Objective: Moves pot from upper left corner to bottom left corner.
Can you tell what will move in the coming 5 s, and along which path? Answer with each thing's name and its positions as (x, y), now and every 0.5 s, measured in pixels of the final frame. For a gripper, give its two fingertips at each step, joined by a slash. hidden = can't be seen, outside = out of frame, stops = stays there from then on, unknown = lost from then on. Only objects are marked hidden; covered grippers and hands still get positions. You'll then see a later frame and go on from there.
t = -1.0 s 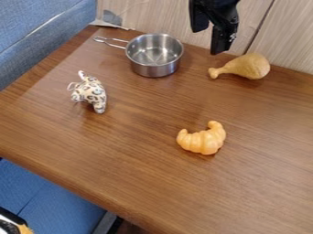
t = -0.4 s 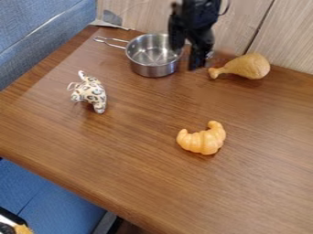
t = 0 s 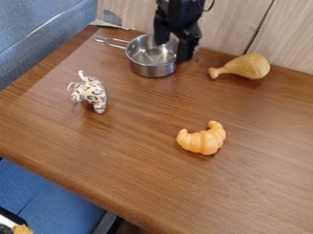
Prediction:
silver pot with wire handle: (153, 55) (149, 53) (142, 49) (145, 44) (144, 37) (133, 25) (111, 67) (93, 115) (92, 130) stops
black robot gripper: (161, 43)/(182, 63) (155, 55)/(171, 71) (157, 62)/(164, 68) (160, 57)/(165, 64) (158, 51)/(164, 57) (151, 43)/(158, 48) (128, 88)/(135, 94) (107, 138)/(112, 145) (102, 148)/(109, 162) (106, 132)/(117, 157) (109, 116)/(125, 152)

